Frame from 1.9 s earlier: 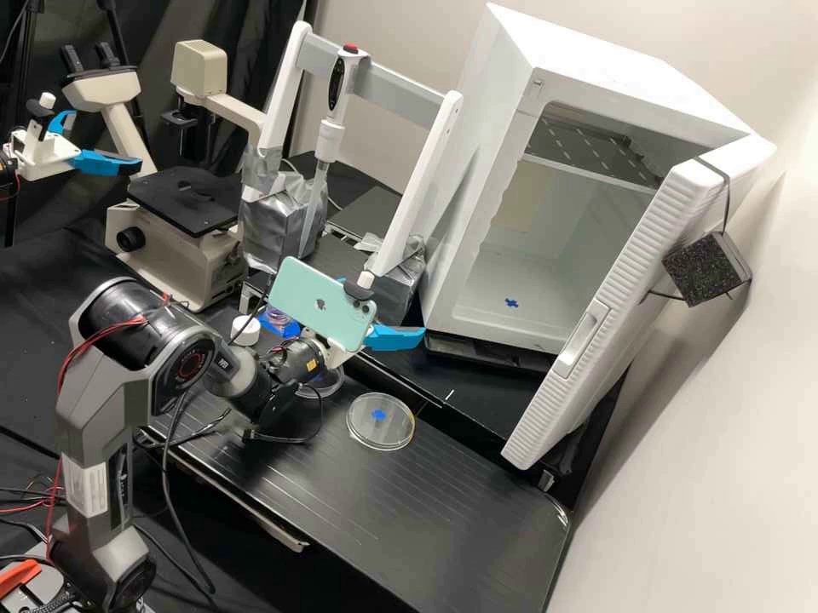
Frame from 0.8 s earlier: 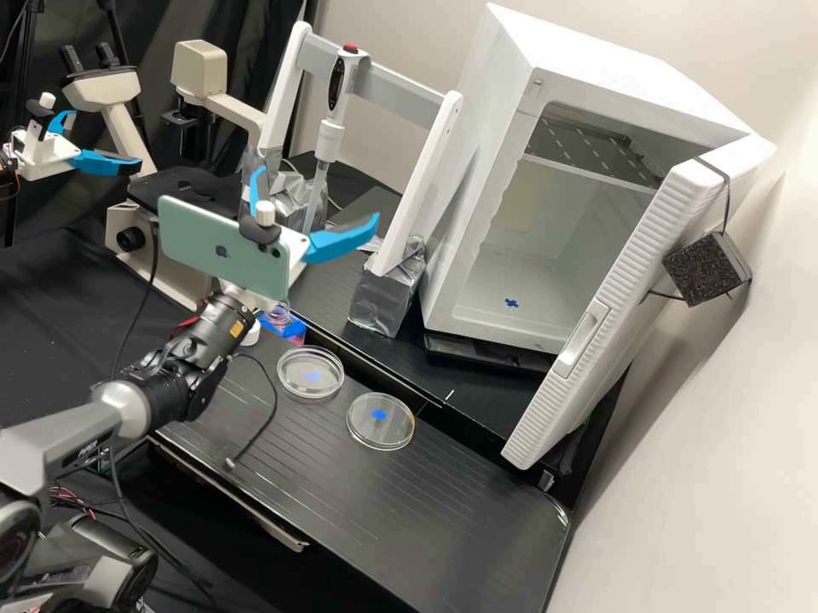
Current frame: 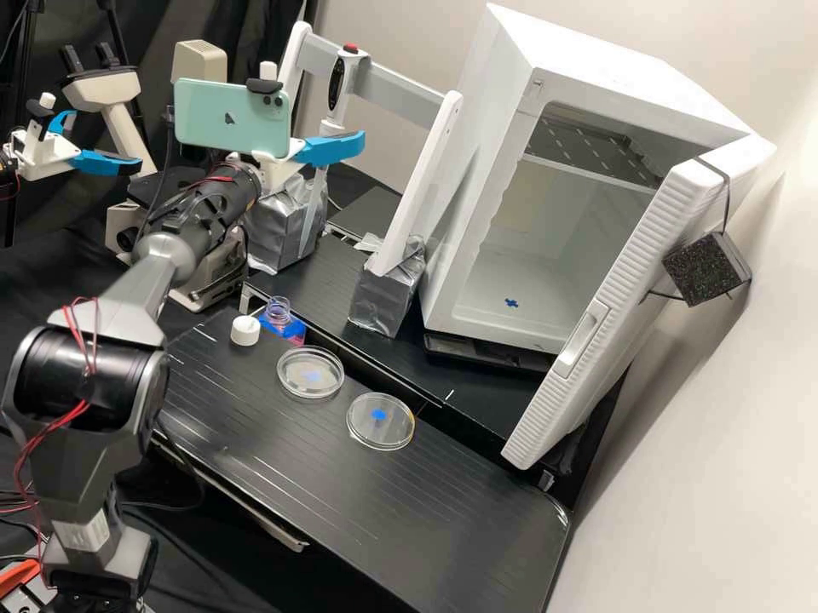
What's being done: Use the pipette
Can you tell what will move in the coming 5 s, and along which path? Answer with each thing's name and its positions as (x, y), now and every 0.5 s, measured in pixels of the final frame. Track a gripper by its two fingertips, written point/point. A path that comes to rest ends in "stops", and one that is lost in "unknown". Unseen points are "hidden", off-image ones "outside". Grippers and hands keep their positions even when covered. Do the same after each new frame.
white pipette with red button: (331, 135) (331, 135) (331, 135) (332, 135) (333, 135) (334, 135) (335, 136) (338, 133) (350, 121) (352, 136) (328, 172)
robot's right gripper: (361, 140)/(263, 118) (381, 148)/(289, 123) (352, 132)/(329, 125) (353, 135)/(329, 129) (352, 139)/(329, 133) (352, 141)/(329, 134) (352, 141)/(329, 134) (352, 138)/(329, 130) (369, 122)/(346, 113) (365, 146)/(340, 133) (334, 179)/(309, 167)

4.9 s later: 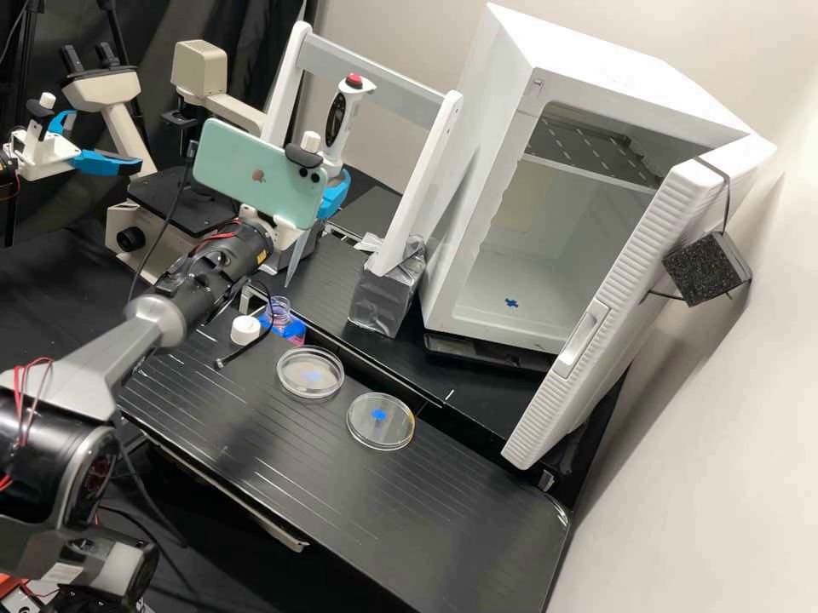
white pipette with red button: (329, 170) (324, 181) (317, 191) (305, 200) (304, 220) (302, 240) (300, 230) (316, 194) (317, 191) (313, 196) (309, 201)
robot's right gripper: (339, 177)/(314, 164) (338, 185)/(314, 172) (336, 200)/(313, 187) (317, 205)/(293, 193) (319, 221)/(296, 210) (318, 245)/(295, 235) (313, 236)/(290, 225) (336, 195)/(311, 180) (363, 225)/(336, 206) (367, 254)/(339, 234) (340, 215)/(310, 202)

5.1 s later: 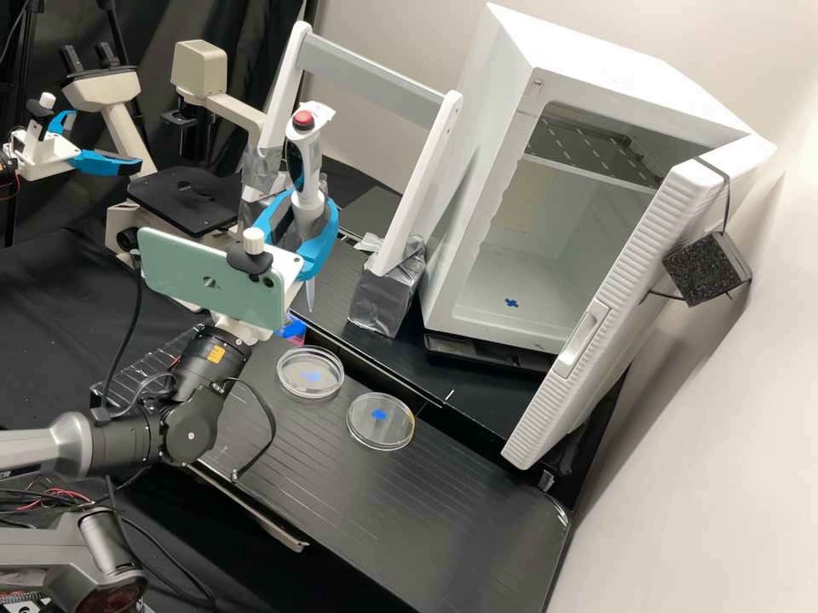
white pipette with red button: (308, 202) (320, 207) (318, 227) (318, 227) (359, 170) (365, 115) (324, 75) (339, 114) (351, 128) (337, 132) (334, 134)
robot's right gripper: (331, 213)/(302, 202) (343, 217)/(315, 209) (339, 233)/(311, 225) (340, 233)/(313, 226) (383, 175)/(355, 166) (396, 115)/(367, 106) (339, 68)/(309, 61) (365, 126)/(339, 120) (376, 135)/(352, 129) (352, 142)/(327, 133) (347, 139)/(322, 130)

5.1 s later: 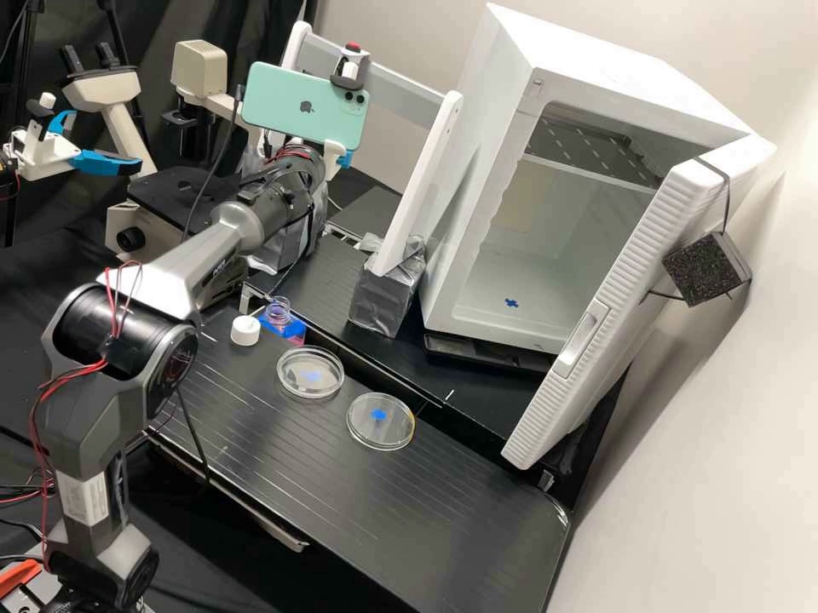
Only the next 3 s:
robot's right gripper: (347, 141)/(323, 133) (349, 144)/(325, 135) (391, 163)/(295, 131) (387, 176)/(291, 145) (385, 223)/(286, 177) (423, 265)/(325, 186) (395, 263)/(292, 195)

